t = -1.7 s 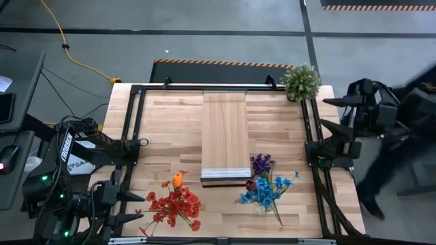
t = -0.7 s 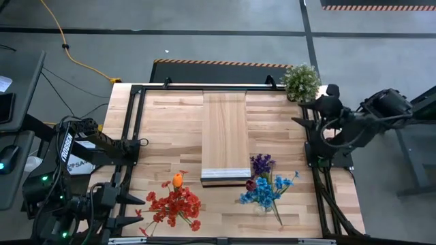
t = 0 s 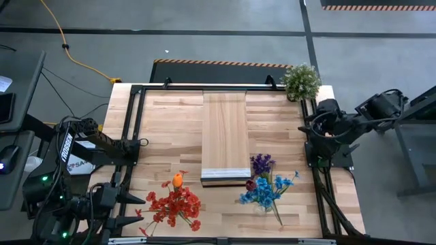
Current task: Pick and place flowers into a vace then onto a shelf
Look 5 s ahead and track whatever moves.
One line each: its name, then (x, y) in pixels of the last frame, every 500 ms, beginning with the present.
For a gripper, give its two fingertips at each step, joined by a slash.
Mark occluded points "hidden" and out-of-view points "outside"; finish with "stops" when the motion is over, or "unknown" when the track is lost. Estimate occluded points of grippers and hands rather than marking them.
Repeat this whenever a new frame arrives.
robot's right gripper: (298, 128)/(303, 120) (297, 137)/(303, 130) (300, 141)/(306, 134) (306, 151)/(312, 144) (306, 152)/(312, 145) (301, 155)/(307, 149) (296, 158)/(301, 153) (291, 159)/(297, 155) (285, 166)/(291, 163) (279, 167)/(284, 165) (277, 170)/(282, 167)

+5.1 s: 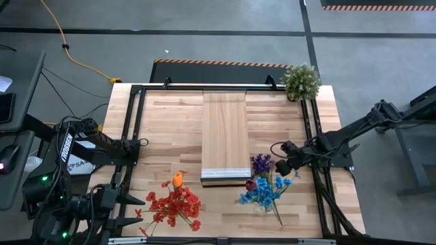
purple flower bunch: (265, 178) (265, 178) (265, 178) (265, 178) (265, 178) (267, 175) (269, 174) (275, 171) (281, 165) (287, 156) (290, 144)
robot's right gripper: (276, 171)/(281, 168) (272, 176)/(277, 173) (271, 182)/(275, 178) (268, 185)/(273, 181) (267, 183)/(273, 180) (270, 181)/(275, 178) (275, 178)/(278, 177) (279, 176)/(279, 176) (285, 172)/(285, 172) (293, 161)/(293, 161) (299, 151)/(299, 151)

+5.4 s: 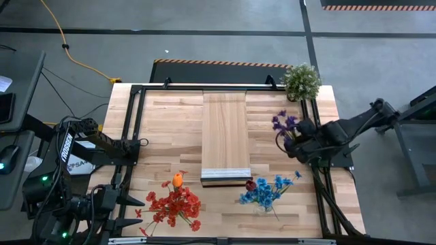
purple flower bunch: (292, 134) (293, 111) (294, 91) (299, 85) (309, 90) (324, 107) (340, 134) (348, 159) (348, 176) (348, 193) (346, 213)
robot's right gripper: (298, 139)/(298, 139) (293, 121)/(293, 121) (296, 103)/(296, 103) (292, 96)/(292, 96) (298, 101)/(298, 101) (309, 112)/(309, 112) (323, 139)/(323, 139) (328, 163)/(328, 163) (326, 179)/(326, 179) (326, 191)/(326, 191) (326, 209)/(326, 209)

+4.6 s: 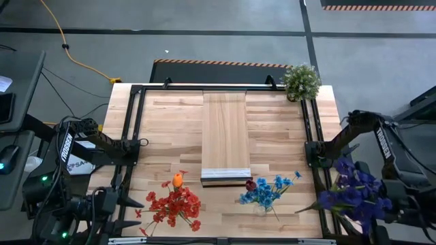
purple flower bunch: (349, 196) (345, 217) (328, 219) (307, 218) (299, 219) (287, 217) (270, 211) (266, 209) (266, 211) (265, 216) (263, 220)
robot's left gripper: (144, 206)/(141, 224) (143, 208)/(140, 225) (143, 209)/(139, 226) (142, 211)/(139, 228) (142, 212)/(138, 229) stops
robot's right gripper: (327, 194)/(327, 194) (325, 213)/(325, 213) (311, 219)/(311, 219) (297, 208)/(297, 208) (293, 213)/(293, 213) (281, 213)/(281, 213) (268, 207)/(268, 207) (268, 203)/(268, 203) (268, 202)/(268, 202) (267, 206)/(267, 206) (264, 208)/(264, 208)

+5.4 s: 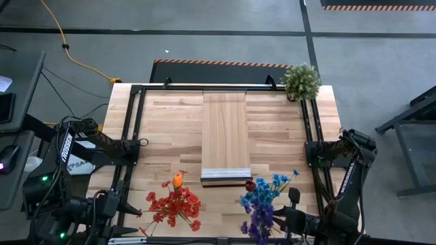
blue flower bunch: (266, 194) (271, 196) (275, 198) (276, 199) (278, 199) stops
dark red flower: (251, 186) (258, 187) (264, 188) (264, 191) (265, 194) (263, 194) (265, 195) (266, 196) (267, 197) (267, 199) (262, 205)
robot's right gripper: (264, 212)/(264, 212) (265, 214)/(265, 214) (265, 214)/(265, 214) (266, 215)/(266, 215) (264, 213)/(264, 213) (267, 214)/(267, 214) (267, 214)/(268, 213) (268, 216)/(268, 213) (269, 217)/(269, 215) (271, 220)/(272, 217) (272, 223)/(273, 218)

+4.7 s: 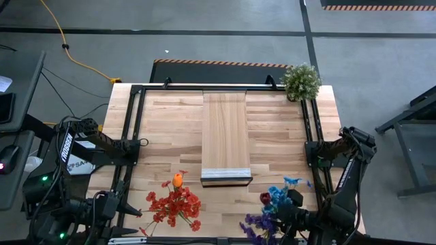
purple flower bunch: (262, 229) (263, 230) (268, 229) (272, 227) (277, 227) (279, 228) (281, 226) stops
dark red flower: (266, 199) (260, 209) (262, 208) (266, 207) stops
robot's left gripper: (142, 215)/(138, 232) (142, 215)/(137, 233) (142, 216)/(137, 234) (142, 216)/(137, 234) (142, 217)/(137, 234) (142, 217)/(137, 234) (142, 217)/(137, 234) (142, 217)/(137, 235) (142, 217)/(137, 234) (137, 223)/(131, 241) (134, 227)/(128, 244)
robot's right gripper: (271, 221)/(272, 217) (273, 223)/(273, 218) (276, 224)/(277, 218) (281, 223)/(281, 217) (285, 226)/(285, 220) (287, 225)/(288, 220) (292, 223)/(293, 218) (297, 219)/(298, 214) (310, 221)/(311, 216) (320, 223)/(321, 218) (317, 221)/(319, 217)

